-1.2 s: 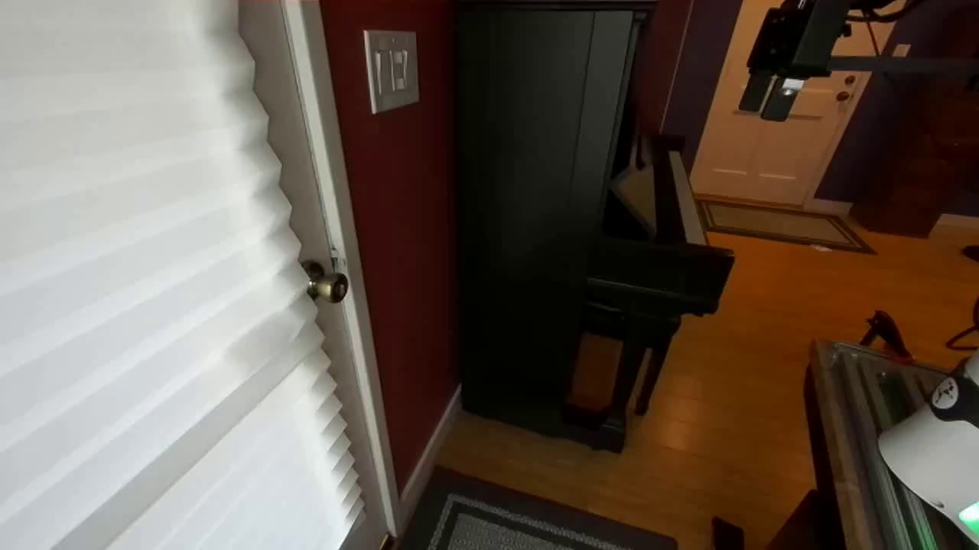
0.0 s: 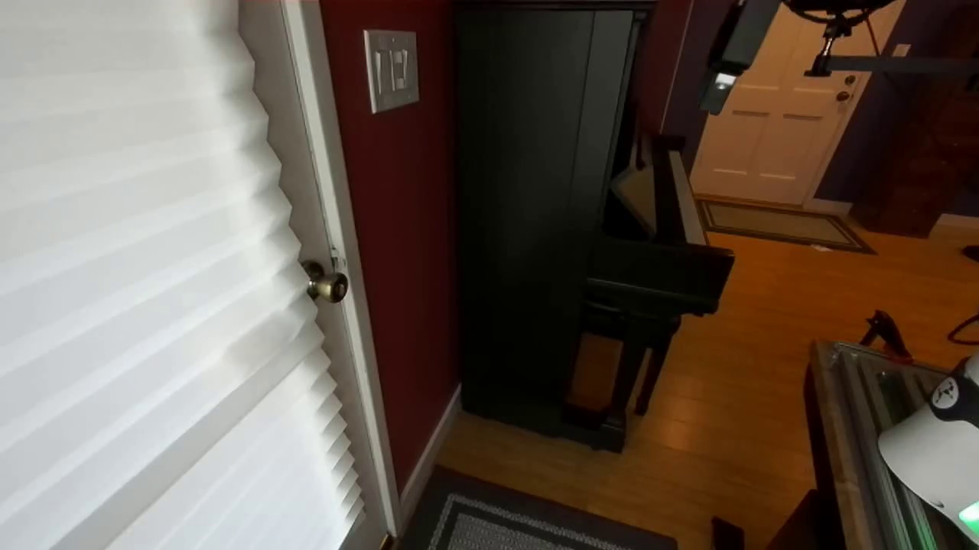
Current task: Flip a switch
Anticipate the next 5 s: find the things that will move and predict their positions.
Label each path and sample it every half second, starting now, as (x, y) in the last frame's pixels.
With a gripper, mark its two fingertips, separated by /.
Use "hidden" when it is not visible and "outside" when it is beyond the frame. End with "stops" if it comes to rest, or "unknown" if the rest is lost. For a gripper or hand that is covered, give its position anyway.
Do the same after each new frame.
gripper: (703, 104)/(709, 114) (585, 78)/(563, 85) (539, 34)/(510, 36) (506, 41)/(477, 48) (499, 41)/(470, 48) (464, 52)/(438, 61) (433, 59)/(421, 63) (410, 61)/(410, 61) (401, 61)/(401, 61) stops

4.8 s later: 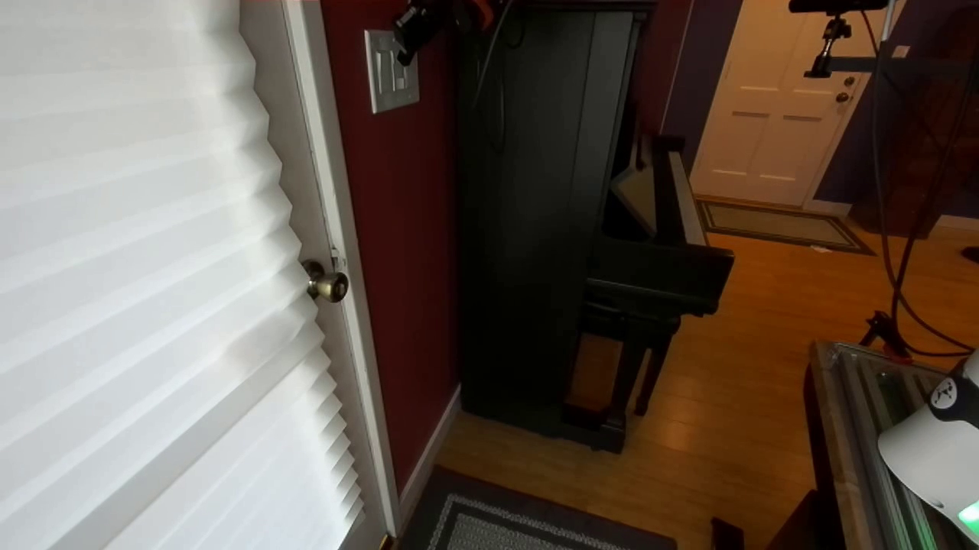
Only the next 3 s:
gripper: (401, 61)/(401, 61) (403, 61)/(402, 62) (403, 62)/(403, 62) (438, 68)/(438, 68) (481, 41)/(466, 41) outside outside

